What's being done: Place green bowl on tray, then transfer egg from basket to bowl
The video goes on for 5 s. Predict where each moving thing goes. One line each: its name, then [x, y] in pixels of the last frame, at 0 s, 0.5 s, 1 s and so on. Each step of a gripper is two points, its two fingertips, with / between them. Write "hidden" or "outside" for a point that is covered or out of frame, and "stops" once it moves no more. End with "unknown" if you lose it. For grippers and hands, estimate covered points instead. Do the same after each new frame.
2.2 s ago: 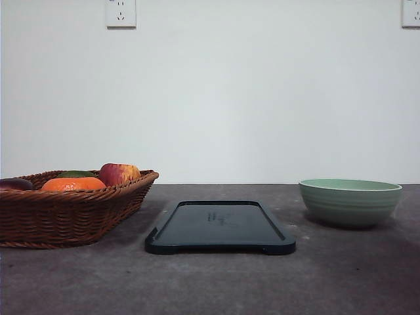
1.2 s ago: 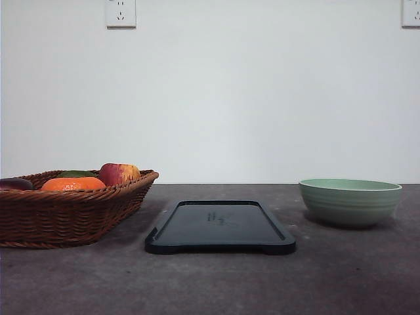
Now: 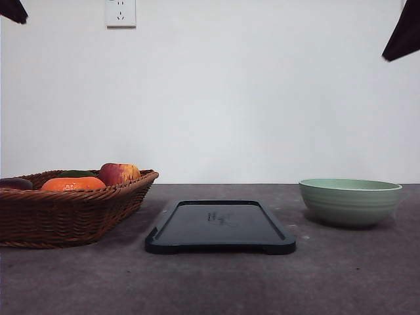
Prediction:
green bowl: [350, 203] [350, 203] [350, 203] [350, 203] [352, 202] [349, 185] [263, 122] [216, 168] [213, 181] [213, 193] [213, 200]
robot's left gripper: [26, 15]/[26, 15] [23, 27]/[45, 13] [23, 27]/[44, 13] [23, 27]/[44, 13] [22, 28]/[43, 14] [20, 30]/[42, 16] [20, 30]/[42, 16] [20, 30]/[42, 16] [20, 30]/[42, 17] [21, 30]/[42, 16] [24, 30]/[46, 15]
robot's right gripper: [380, 61]/[380, 62] [366, 68]/[386, 76] [397, 95]/outside [385, 161]/[411, 164] [396, 199]/[405, 200] [392, 168]/[392, 168] [274, 111]/[274, 111] [243, 165]/[243, 165] [240, 189]/[252, 191] [243, 122]/[257, 124] [261, 110]/[276, 114]

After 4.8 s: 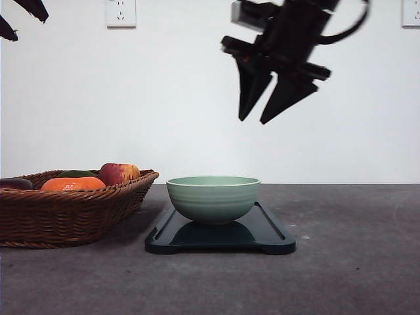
brown egg: hidden hidden hidden hidden hidden hidden hidden hidden [142, 97] [193, 117] [215, 180]
robot's left gripper: [21, 30]/[42, 16] [27, 31]/[51, 13] [35, 70]/[68, 54] [71, 136]/[96, 133] [74, 185]/[99, 185] [73, 201]/[98, 201] [79, 204]/[91, 203] [76, 201]/[89, 201] [107, 116]/[119, 112] [195, 112]/[206, 108] [220, 178]/[232, 177]
robot's right gripper: [241, 119]/[255, 122] [306, 115]/[322, 119] [328, 101]/[344, 106] stops

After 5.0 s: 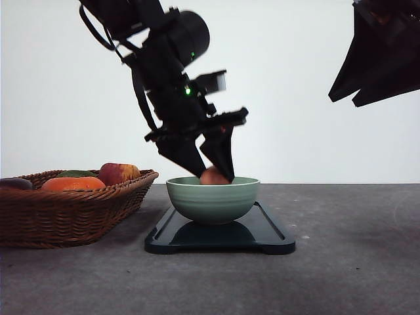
brown egg: [215, 180] [215, 196] hidden hidden hidden hidden hidden hidden hidden hidden hidden
robot's left gripper: [220, 178]/[232, 177] [221, 199]/[233, 199] [214, 202]/[238, 201] [194, 100]/[217, 91] [106, 109]/[131, 99] [13, 125]/[46, 111] [20, 123]/[20, 123] outside outside outside outside
robot's right gripper: [327, 100]/[344, 105] [327, 100]/[344, 105] [327, 100]/[344, 105] [327, 100]/[344, 105] [327, 100]/[344, 105] [329, 103]/[346, 108] [336, 107]/[337, 107] [330, 97]/[331, 97] stops

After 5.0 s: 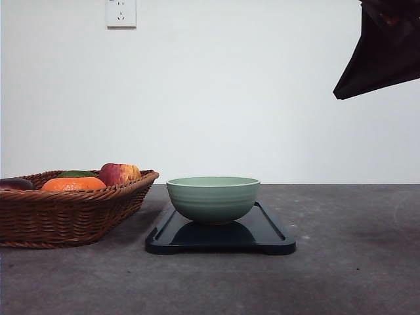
robot's right gripper: [330, 96]/[331, 96] [393, 78]/[394, 78] outside outside stops

